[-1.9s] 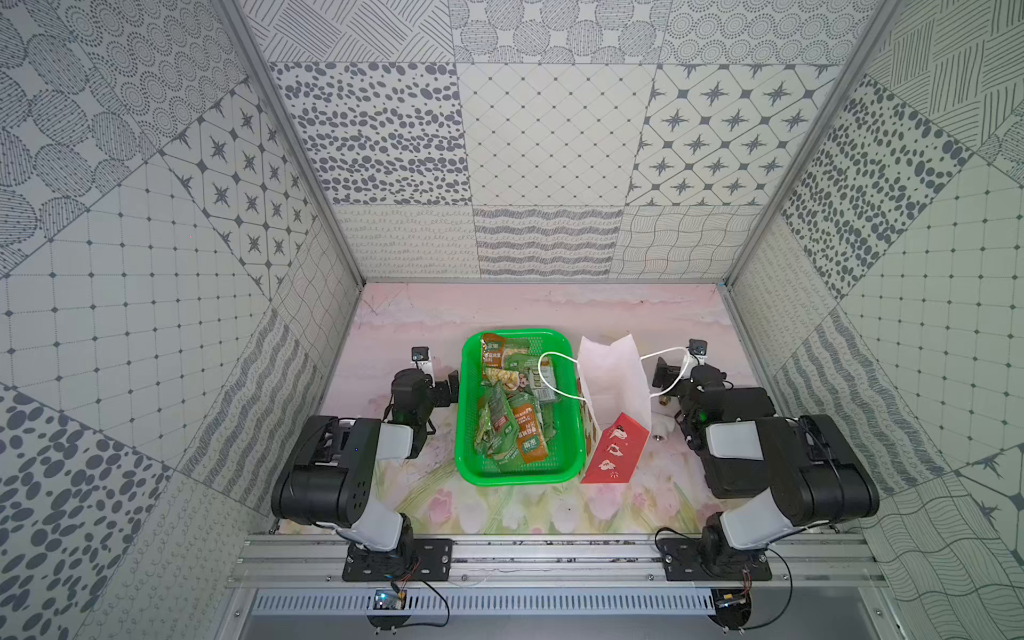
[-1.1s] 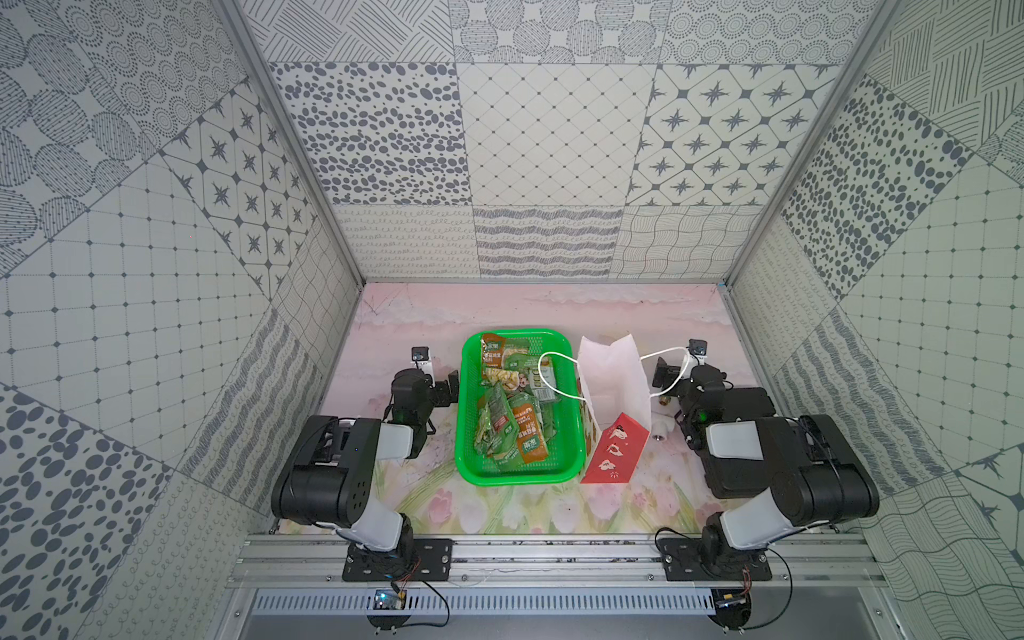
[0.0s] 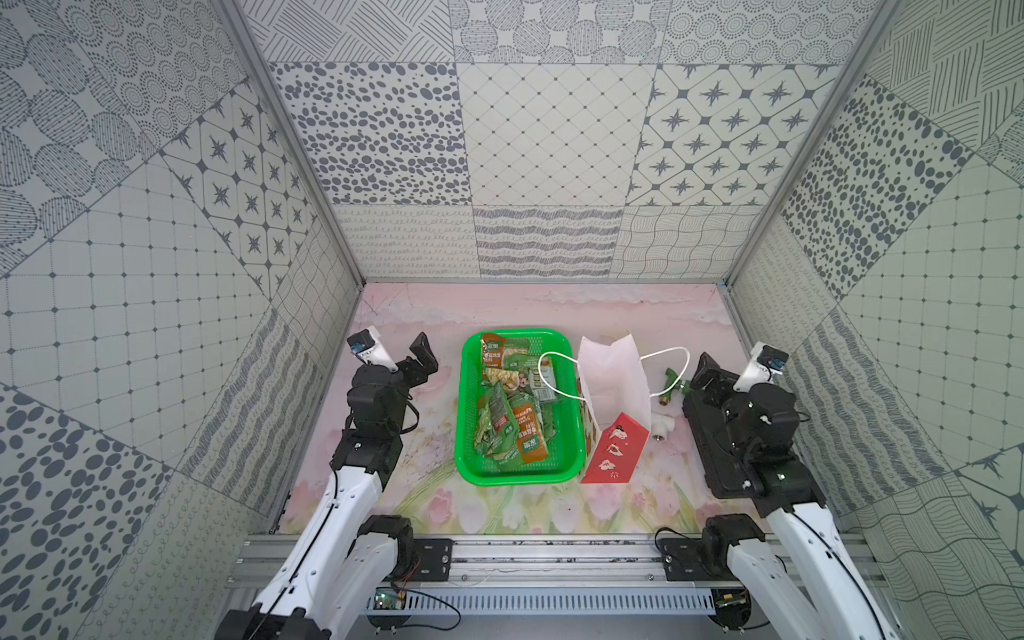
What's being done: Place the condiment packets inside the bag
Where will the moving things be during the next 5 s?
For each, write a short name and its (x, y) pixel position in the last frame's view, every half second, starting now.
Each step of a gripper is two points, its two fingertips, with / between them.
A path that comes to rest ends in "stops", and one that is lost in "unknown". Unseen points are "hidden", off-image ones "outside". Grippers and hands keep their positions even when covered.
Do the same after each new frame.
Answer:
red and white paper bag: (614, 410) (614, 410) (614, 410) (614, 410) (614, 410) (614, 410) (621, 378) (618, 346) (613, 320) (614, 328) (613, 331)
left gripper: (422, 331)/(434, 358) (434, 349)/(437, 381) (477, 350)/(464, 378) (506, 364)/(487, 390) (532, 377)/(508, 400) (548, 372)/(539, 381) (553, 332)/(549, 339) (551, 295)/(548, 302) (549, 264)/(546, 272) stops
right gripper: (704, 354)/(693, 382) (683, 384)/(685, 418) (659, 370)/(674, 402) (687, 376)/(694, 408) (702, 376)/(712, 411) (671, 358)/(683, 384) (675, 327)/(682, 338) (678, 312)/(683, 320) (677, 301)/(682, 309) (674, 297)/(679, 305) (676, 290)/(683, 302)

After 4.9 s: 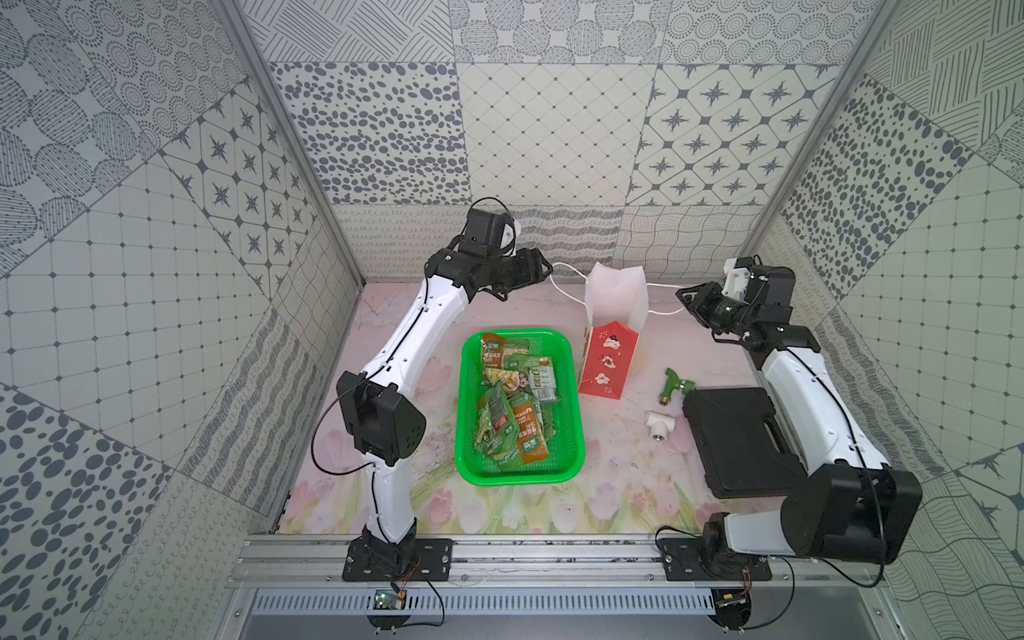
green condiment packet: (496, 411) (496, 411) (496, 411) (496, 411) (496, 411) (512, 388) (552, 343) (591, 298) (612, 287) (619, 290) hidden
left gripper: (552, 264)/(549, 275) (535, 287)/(532, 303) (515, 342)/(511, 359) (501, 380)/(494, 399) (494, 401)/(487, 413) (507, 382)/(503, 389) (548, 334)/(545, 340) (588, 285)/(586, 291) (615, 270)/(613, 278) (630, 275)/(627, 288) (628, 283)/(623, 304)

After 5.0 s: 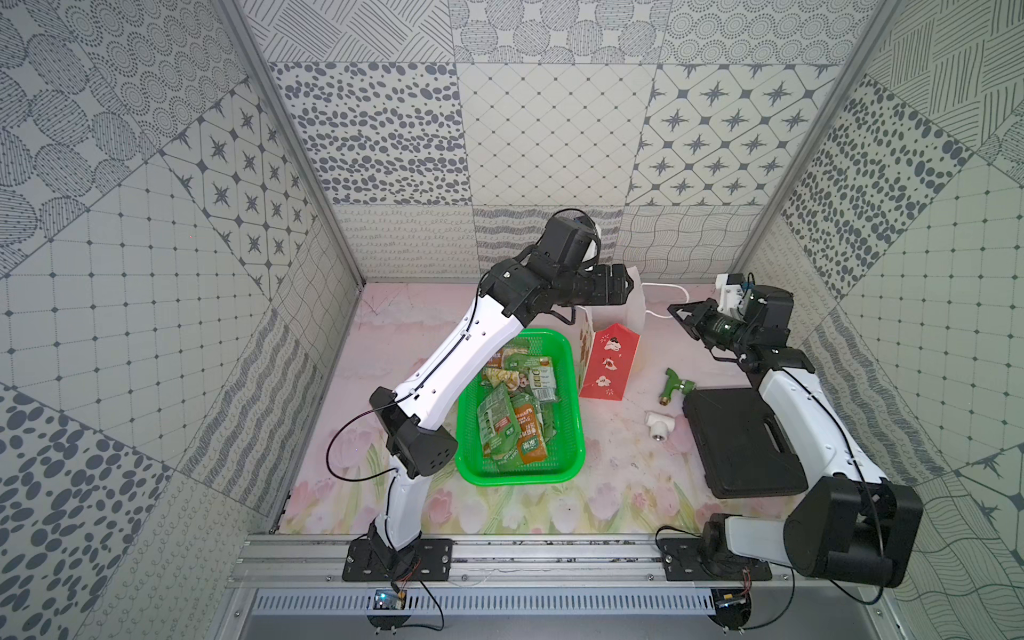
green and orange condiment packet: (498, 427) (498, 427) (498, 427) (498, 427) (499, 428) (496, 414) (496, 389) (533, 342) (580, 290) (607, 280) (613, 296)
left gripper: (632, 278)/(627, 299) (575, 344)/(570, 367) (537, 393)/(529, 414) (521, 414)/(508, 432) (515, 423)/(504, 435) (505, 417)/(498, 423) (500, 390)/(496, 397) (534, 337)/(532, 345) (578, 279)/(576, 285) (606, 263)/(604, 270) (618, 280)/(615, 291)
right gripper: (667, 306)/(675, 317) (666, 309)/(674, 320) (666, 314)/(674, 325) (664, 317)/(672, 328) (661, 323)/(669, 334) stops

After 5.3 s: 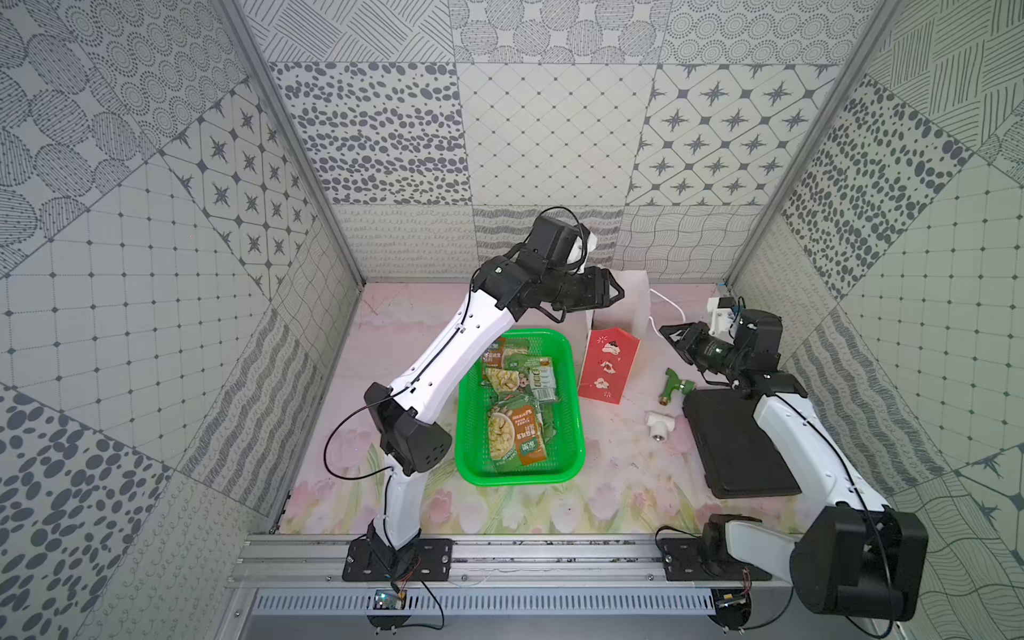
green packet with orange label: (517, 434) (517, 434) (517, 434) (517, 434) (517, 434) (507, 438) (505, 438) (501, 438) (497, 434) (493, 429) (496, 404)
left gripper: (622, 285)/(618, 302) (573, 352)/(566, 374) (543, 399)/(537, 420) (539, 421)/(529, 439) (540, 437)/(526, 451) (534, 444)/(518, 456) (532, 447)/(518, 461) (523, 449)/(512, 463) (507, 447)/(495, 460) (491, 442)/(482, 452) (500, 412)/(495, 419)

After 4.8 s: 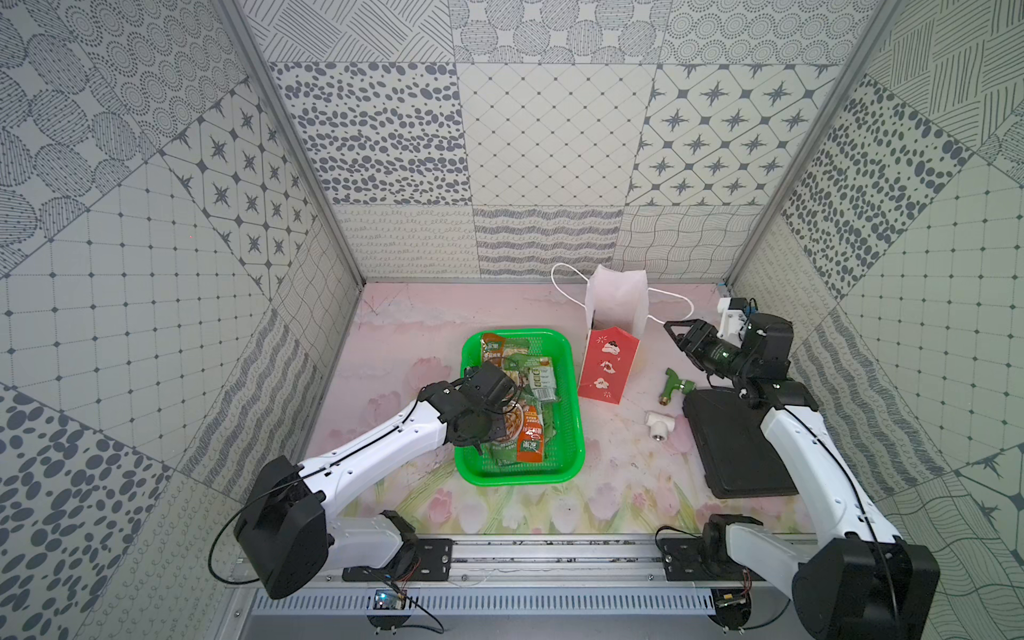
green packet with orange label: (491, 424) (502, 374) (555, 317) (611, 283) (611, 314) (608, 331) stops
left gripper: (490, 437)/(483, 443) (515, 374)/(512, 382) (557, 317)/(555, 325) (613, 278)/(611, 288) (623, 295)/(618, 305) (621, 289)/(612, 314) (562, 355)/(553, 383) (522, 394)/(517, 424) (493, 395)/(490, 422) (474, 386)/(482, 411) (468, 383)/(478, 407)
right gripper: (666, 325)/(674, 338) (667, 325)/(675, 338) (669, 326)/(677, 341) (669, 326)/(677, 341) (669, 326)/(677, 341) (667, 326)/(678, 344) (670, 325)/(683, 350) (632, 352)/(651, 381) (562, 387)/(581, 413) (520, 373)/(534, 395) (505, 377)/(518, 393)

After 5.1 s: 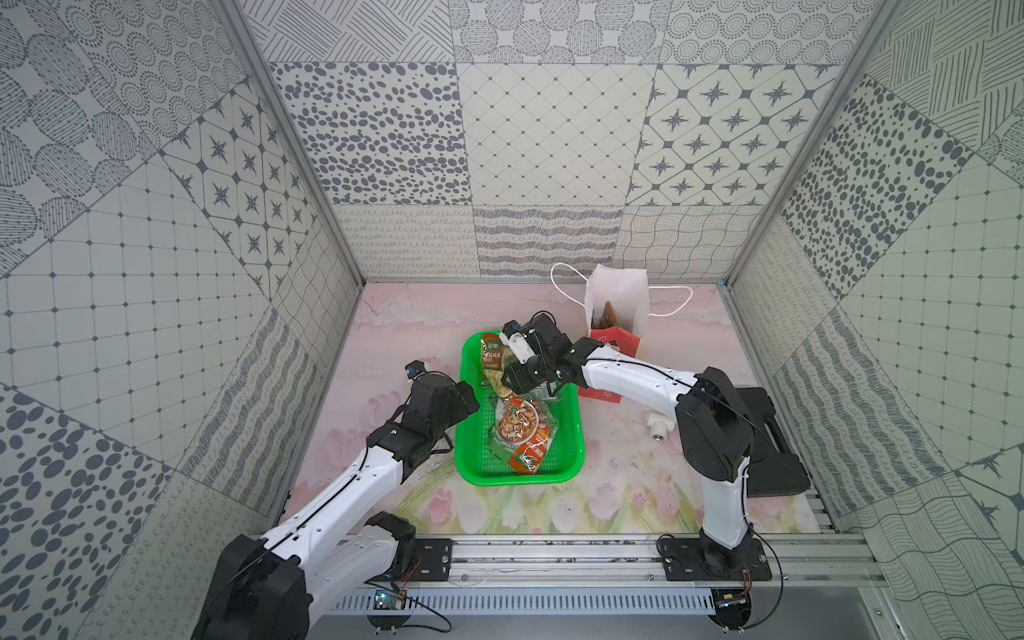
yellow and green condiment packet: (506, 378) (506, 376) (509, 342) (560, 302) (588, 280) (600, 268) (612, 257) (612, 274) (610, 300) (613, 328) (613, 328)
right gripper: (502, 378)/(515, 392) (502, 374)/(512, 387) (509, 354)/(514, 363) (560, 319)/(563, 329) (590, 297)/(591, 308) (606, 284)/(604, 295) (621, 270)/(618, 283) (620, 278)/(617, 290) (615, 286)/(613, 302) (596, 299)/(605, 327) (544, 374)/(563, 400)

